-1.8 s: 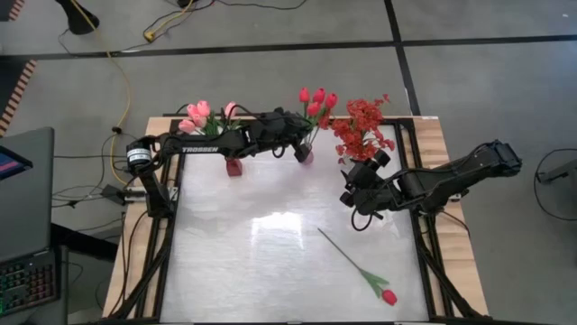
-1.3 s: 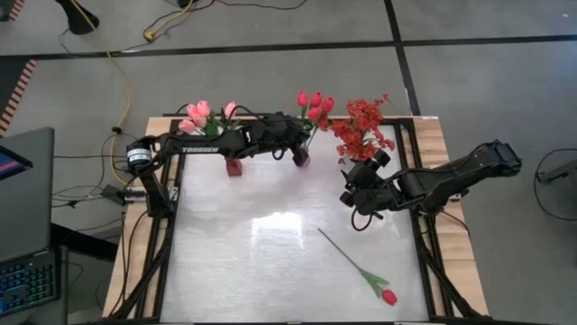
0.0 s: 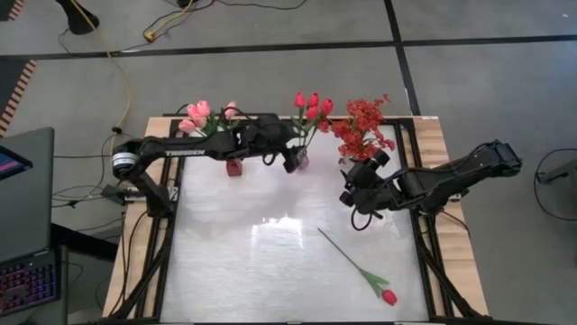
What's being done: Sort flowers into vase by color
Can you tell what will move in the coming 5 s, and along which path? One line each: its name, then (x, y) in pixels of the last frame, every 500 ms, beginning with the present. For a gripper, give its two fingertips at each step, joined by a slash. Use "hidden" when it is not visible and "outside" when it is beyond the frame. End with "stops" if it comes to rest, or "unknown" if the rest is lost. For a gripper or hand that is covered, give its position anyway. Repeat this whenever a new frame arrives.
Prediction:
red tulip: (362, 271) (362, 271) (362, 271) (362, 271) (362, 271) (362, 271) (362, 271) (362, 271) (364, 269) (347, 275) (334, 262)
robot's left gripper: (300, 134)/(305, 144) (290, 159)/(293, 171) (282, 187)/(285, 199) (282, 210)/(282, 223) (281, 219)/(281, 232) (321, 252)/(316, 264) (355, 262)/(349, 272) (351, 254)/(346, 262) (346, 256)/(346, 257) (332, 264)/(332, 264) (310, 255)/(310, 255)
robot's right gripper: (341, 169)/(350, 159) (332, 178)/(339, 167) (317, 197)/(324, 185) (307, 225)/(312, 213) (316, 243)/(322, 231) (346, 241)/(352, 229) (353, 247)/(358, 234) (364, 237)/(371, 225) (376, 242)/(383, 231) (374, 236)/(383, 226) (363, 226)/(371, 215)

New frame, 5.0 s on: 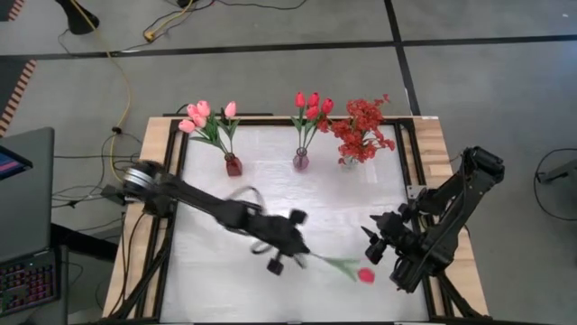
red tulip: (334, 262) (290, 195) (310, 209) (309, 211) (309, 210) (304, 199) (304, 172) (306, 145) stops
robot's left gripper: (310, 255)/(310, 255) (277, 209)/(277, 209) (291, 219)/(291, 220) (290, 222)/(290, 222) (290, 222)/(290, 222) (293, 217)/(293, 218) (274, 189)/(277, 198) (270, 195)/(272, 203) stops
robot's right gripper: (363, 226)/(371, 215) (345, 216)/(353, 205) (306, 229)/(310, 214) (292, 227)/(294, 210) (290, 223)/(292, 210) (292, 209)/(292, 208) (298, 169)/(299, 168) (303, 138)/(304, 138) (301, 138)/(301, 138) (298, 144)/(298, 143) (301, 144)/(301, 143)

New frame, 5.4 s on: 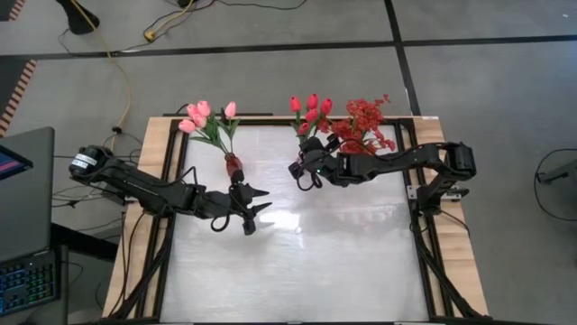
robot's left gripper: (269, 194)/(272, 202) (269, 194)/(272, 202) (270, 197)/(272, 206) (269, 204)/(270, 213) (251, 196)/(251, 205) (231, 187)/(231, 197) (226, 176)/(227, 185) (229, 177)/(229, 185) stops
robot's right gripper: (300, 145)/(302, 143) (297, 147)/(303, 142) (301, 163)/(309, 152) (318, 182)/(325, 169) (330, 211)/(333, 195) (340, 202)/(341, 189) (352, 193)/(353, 184) (356, 190)/(356, 184) (359, 187)/(360, 182) (362, 181)/(362, 176) (359, 182)/(359, 177)

